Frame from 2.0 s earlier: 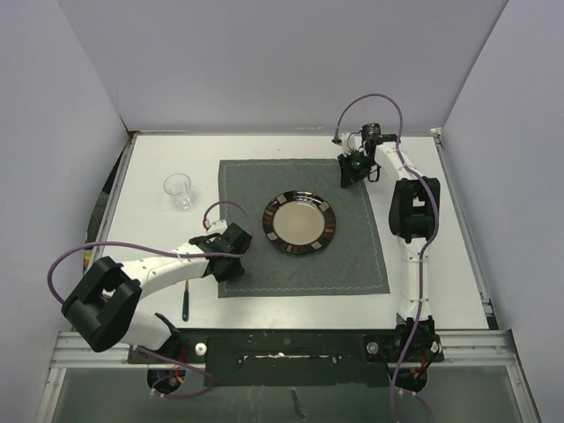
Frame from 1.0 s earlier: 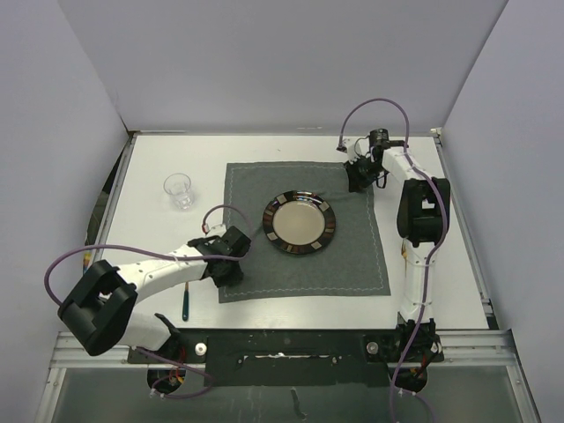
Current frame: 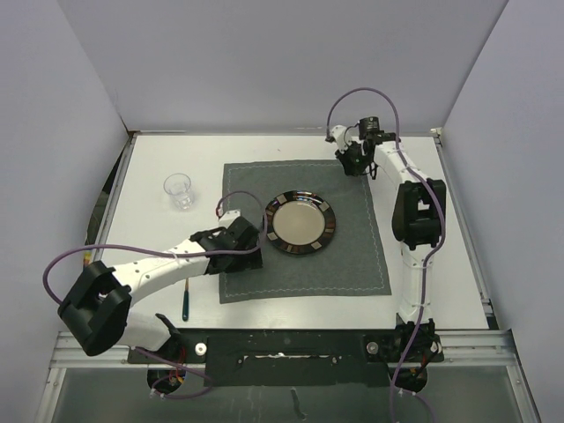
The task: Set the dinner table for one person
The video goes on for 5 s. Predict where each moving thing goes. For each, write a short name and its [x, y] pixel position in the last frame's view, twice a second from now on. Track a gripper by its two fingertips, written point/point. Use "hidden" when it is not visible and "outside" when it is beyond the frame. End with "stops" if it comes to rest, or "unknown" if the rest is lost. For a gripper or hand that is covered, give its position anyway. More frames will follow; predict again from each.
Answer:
robot's left gripper: [225, 268]/[256, 263] [228, 191]/[232, 191] [242, 185]/[245, 185] [228, 169]/[232, 168] [232, 176]/[237, 176] [228, 169]/[232, 169] [230, 166]/[234, 165] [224, 165]/[248, 162] [222, 156]/[248, 155] [225, 203]/[249, 205] [215, 272]/[222, 270]
robot's right gripper: [347, 173]/[347, 172] [354, 170]/[355, 169] [353, 173]/[354, 172] [354, 170]/[355, 169] [355, 169]/[356, 168] [356, 170]/[357, 169] [357, 167]/[358, 166] [359, 166]/[360, 165] [361, 163]/[362, 162] [383, 234]/[384, 232] [387, 266]/[387, 264]

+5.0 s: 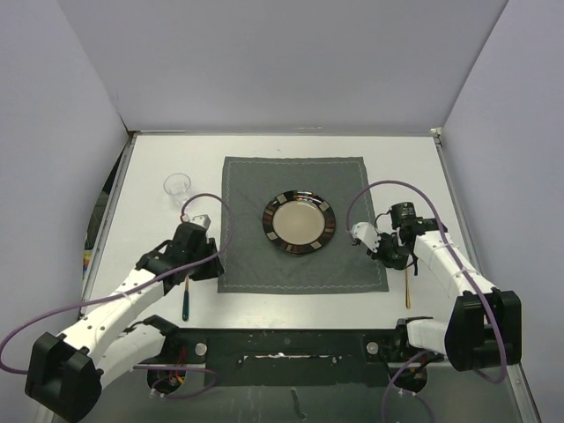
robot's left gripper: [215, 272]/[222, 271] [217, 281]/[224, 279] [222, 281]/[229, 280] [223, 283]/[230, 282] [222, 288]/[229, 285] [212, 289]/[241, 280] [210, 288]/[240, 280] [211, 236]/[243, 231] [207, 223]/[241, 221] [194, 217]/[229, 214] [194, 214]/[229, 211]
robot's right gripper: [387, 266]/[387, 264] [380, 277]/[381, 275] [373, 281]/[373, 279] [373, 283]/[374, 282] [373, 284]/[373, 282] [374, 289]/[374, 287] [379, 287]/[380, 285] [371, 277]/[372, 275] [371, 283]/[371, 282] [375, 286]/[375, 285] [375, 286]/[375, 284]

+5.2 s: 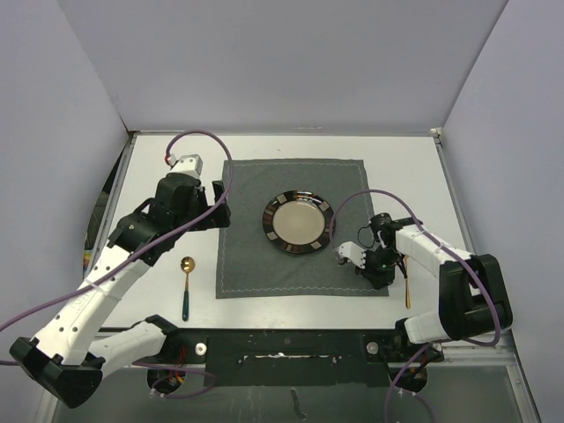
robot's left gripper: [194, 214]/[229, 211] [196, 213]/[230, 210] [198, 215]/[232, 212] [177, 203]/[213, 201] [154, 212]/[193, 209] [128, 202]/[155, 185] [136, 160]/[160, 144] [154, 198]/[176, 182] [152, 187]/[175, 174] [157, 183]/[167, 178] [166, 184]/[171, 182]
robot's right gripper: [376, 288]/[376, 286] [381, 288]/[381, 287] [370, 269]/[370, 267] [303, 136]/[319, 113] [218, 199]/[231, 174] [253, 191]/[267, 167] [354, 171]/[377, 153] [373, 169]/[396, 156] [378, 169]/[401, 157] [378, 178]/[401, 166] [379, 177]/[401, 165]

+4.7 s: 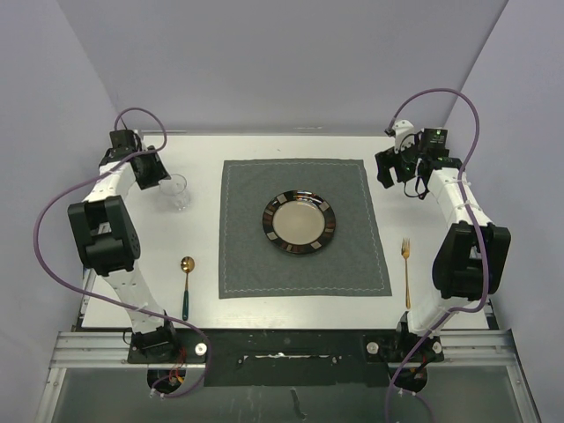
clear drinking glass: [175, 191] [183, 184] [221, 141] [296, 157] [323, 165] [309, 166] [279, 154] [289, 169] [293, 182] [293, 209] [295, 217]
robot's left gripper: [159, 183]/[169, 177] [169, 185]/[170, 185] [194, 151]/[195, 150] [300, 142]/[301, 142] [313, 161]/[314, 161] [297, 159]/[298, 159] [267, 148]/[268, 148] [293, 169]/[294, 169] [281, 167]/[282, 167] [278, 210]/[279, 211] [281, 204]/[282, 204]
robot's right gripper: [379, 178]/[401, 166] [379, 177]/[401, 165] [378, 182]/[401, 170] [395, 185]/[419, 173] [411, 188]/[437, 179] [399, 189]/[423, 180] [399, 189]/[425, 179] [399, 189]/[424, 179] [392, 189]/[416, 179] [370, 185]/[385, 173] [371, 184]/[387, 172]

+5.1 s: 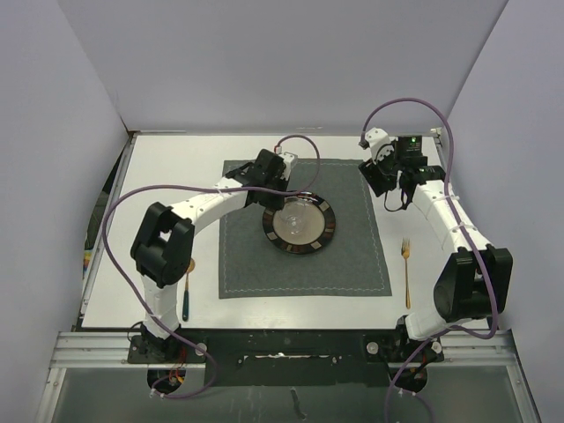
clear drinking glass: [295, 217] [296, 212] [296, 212] [296, 212] [296, 212] [296, 212] [297, 211] [299, 204] [304, 191] [348, 162] [342, 167]
robot's left gripper: [282, 206]/[283, 206] [283, 200]/[289, 202] [275, 191]/[301, 201] [209, 123]/[247, 131] [199, 194]/[233, 196] [198, 199]/[232, 200] [199, 200]/[232, 201] [206, 197]/[239, 198] [213, 195]/[244, 196] stops
robot's right gripper: [372, 184]/[387, 172] [371, 186]/[391, 170] [365, 186]/[383, 171] [313, 200]/[326, 185] [296, 194]/[307, 180] [291, 205]/[301, 191] [292, 207]/[302, 193] [298, 201]/[299, 199] [309, 176]/[311, 174] [354, 156]/[356, 155] [349, 155]/[351, 154]

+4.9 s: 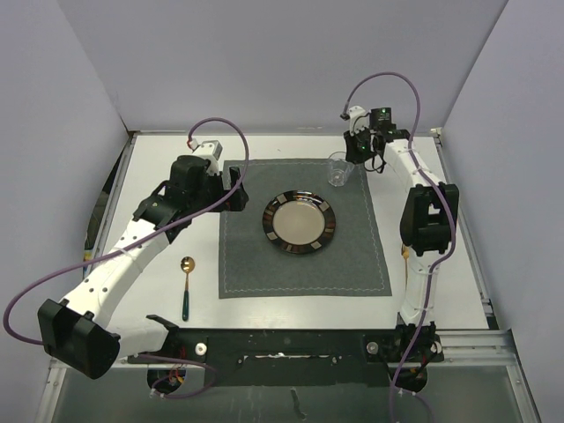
clear drinking glass: [340, 168] [350, 161] [348, 168] stops
robot's left gripper: [216, 196]/[247, 197] [216, 200]/[247, 200] [216, 201]/[247, 201] [218, 202]/[248, 202] [216, 199]/[247, 199] [175, 213]/[209, 210] [184, 251]/[191, 248] [174, 261]/[200, 252] [194, 238]/[203, 236] [184, 269]/[214, 257] [164, 289]/[191, 268]
robot's right gripper: [347, 159]/[349, 158] [356, 152]/[358, 151] [355, 159]/[357, 158] [351, 161]/[361, 155] [351, 159]/[364, 150] [369, 171]/[371, 170] [382, 220]/[388, 214] [450, 195]/[481, 186] [411, 244]/[426, 240] [397, 235]/[408, 227] [383, 229]/[391, 220]

